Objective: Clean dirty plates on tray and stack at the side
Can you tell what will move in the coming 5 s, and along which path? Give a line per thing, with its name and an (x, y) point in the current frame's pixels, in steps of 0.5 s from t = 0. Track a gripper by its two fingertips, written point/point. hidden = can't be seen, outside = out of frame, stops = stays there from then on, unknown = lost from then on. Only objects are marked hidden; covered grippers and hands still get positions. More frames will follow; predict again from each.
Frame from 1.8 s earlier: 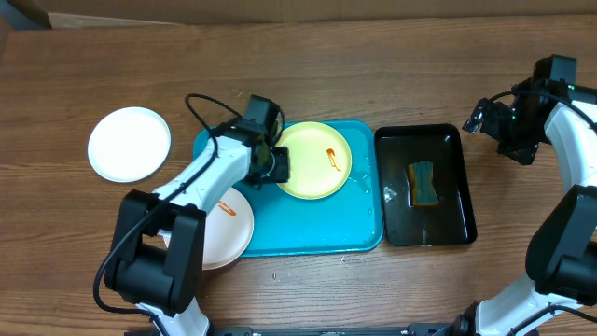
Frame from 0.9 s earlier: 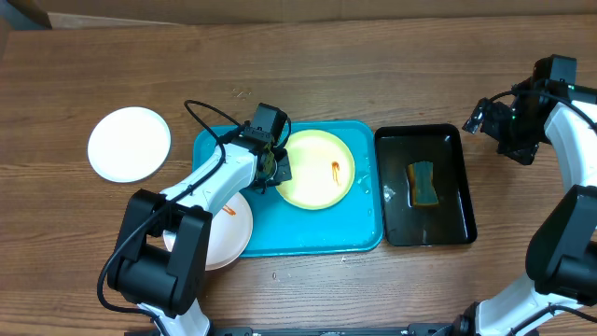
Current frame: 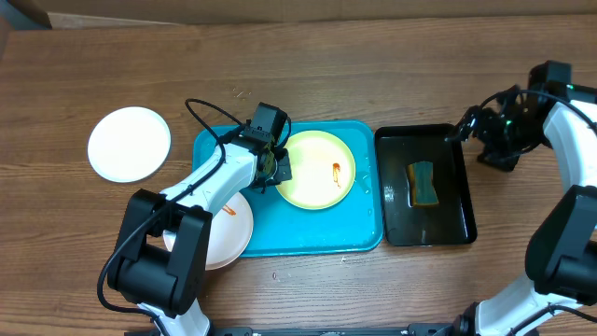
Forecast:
robot's right gripper: (446, 141)/(473, 160) (416, 179)/(449, 186) (413, 197)/(437, 200) (403, 184)/(442, 190) (412, 174)/(426, 176) (408, 186)/(438, 190) (420, 188)/(424, 188) (412, 184)/(430, 187) (421, 186)/(422, 186) (422, 169)/(423, 169) (428, 171)/(428, 171)

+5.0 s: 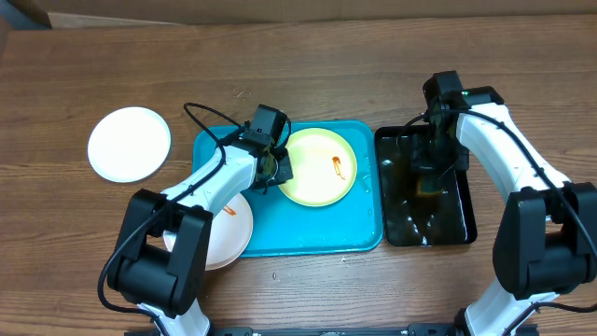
green and yellow sponge: (429, 179) (408, 157) (374, 150) (344, 164) (342, 173) (330, 175) (317, 177) (336, 164) (359, 147) (332, 153) (342, 156)
robot's left gripper: (271, 175)/(279, 173) (279, 178)/(280, 178) (280, 179)/(281, 178) (281, 179)/(281, 179) (281, 180)/(281, 179) (281, 180)/(281, 180) (281, 180)/(281, 179) (281, 180)/(281, 180) (282, 170)/(286, 169) stops
robot's right gripper: (428, 171)/(428, 171) (431, 154)/(431, 154) (350, 144)/(350, 144) (340, 154)/(340, 154) (348, 163)/(348, 163) (348, 166)/(351, 165) (331, 177)/(333, 177) (327, 156)/(328, 156) (357, 142)/(357, 142) (332, 151)/(332, 151) (342, 153)/(342, 153)

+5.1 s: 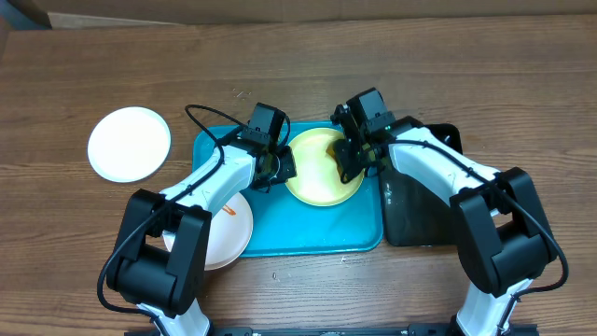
green and yellow sponge: (342, 160) (330, 154) (360, 155) (407, 167) (425, 182) (424, 185) (424, 186) (423, 187) (421, 186) stops
robot's right gripper: (342, 159)/(343, 159) (330, 164)/(330, 164) (349, 139)/(349, 139) (416, 168)/(416, 168) (406, 176)/(440, 178) (403, 190)/(440, 193) (403, 182)/(438, 186) (414, 183)/(425, 184) (407, 168)/(427, 169) (401, 134)/(434, 136) (471, 121)/(512, 140)

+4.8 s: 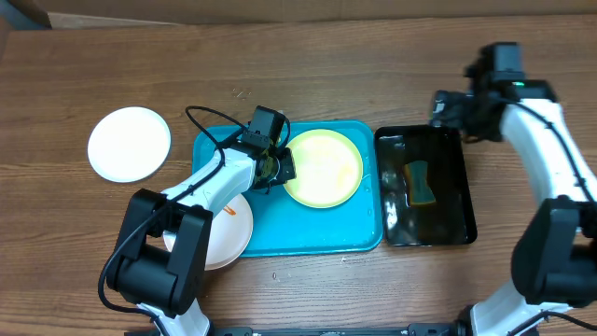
yellow plate: (323, 168) (306, 155) (346, 151) (400, 150) (435, 144) (426, 144) (417, 169) (267, 115) (138, 129) (117, 135) (124, 141)
robot's left gripper: (283, 173)/(283, 173) (264, 158)/(264, 158) (279, 124)/(280, 124) (356, 134)/(357, 134) (404, 134)/(405, 134) (405, 133)/(405, 134) (378, 145)/(378, 145) (221, 126)/(221, 126) (90, 163)/(90, 163) (87, 165)/(87, 165) (103, 186)/(118, 155)
robot's right gripper: (437, 117)/(479, 129) (491, 124)/(532, 146) stops

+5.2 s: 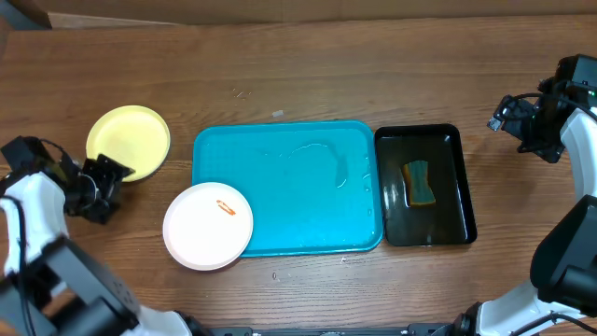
pale pink plate with sauce streak: (208, 226) (208, 226) (208, 226) (208, 223) (225, 215) (268, 202) (311, 190) stops
robot's left gripper: (121, 203)/(134, 172) (139, 235)/(155, 213) (156, 250)/(166, 237) (170, 261)/(176, 253) (193, 242)/(193, 241) (252, 200)/(252, 200) (257, 191)/(270, 188) (262, 196)/(271, 194) (269, 194)/(269, 194) stops
robot's right gripper: (492, 124)/(532, 146) (492, 124)/(532, 146) (492, 124)/(532, 146) (492, 124)/(532, 146) (492, 124)/(532, 146) (492, 124)/(532, 147) (491, 124)/(532, 146) (491, 124)/(532, 146) (476, 126)/(498, 139) (421, 167)/(447, 172) (407, 197)/(429, 196)

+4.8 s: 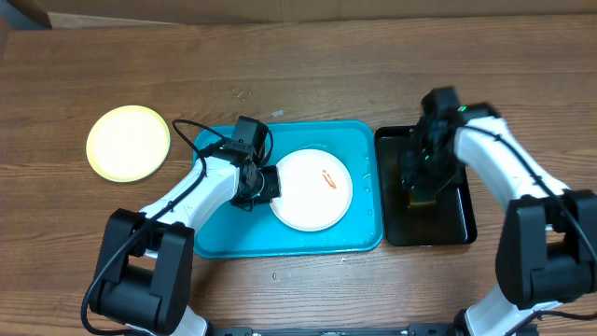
green and yellow sponge: (419, 183) (419, 190) (420, 197) (420, 197) (420, 194) (420, 192) (420, 191) (420, 192) (420, 191) (419, 182) (425, 182)
robot's left gripper: (268, 195)/(270, 195) (268, 196)/(270, 196) (267, 197)/(270, 196) (267, 196)/(270, 196) (262, 195)/(269, 194) stops
robot's right gripper: (405, 185)/(431, 186) (414, 205)/(425, 204) (410, 189)/(427, 189) (408, 178)/(423, 178) (398, 175)/(427, 176) (400, 186)/(431, 186) (404, 192)/(426, 193) (395, 186)/(437, 189) (415, 188)/(418, 188) (418, 175)/(418, 175) (429, 177)/(429, 177)

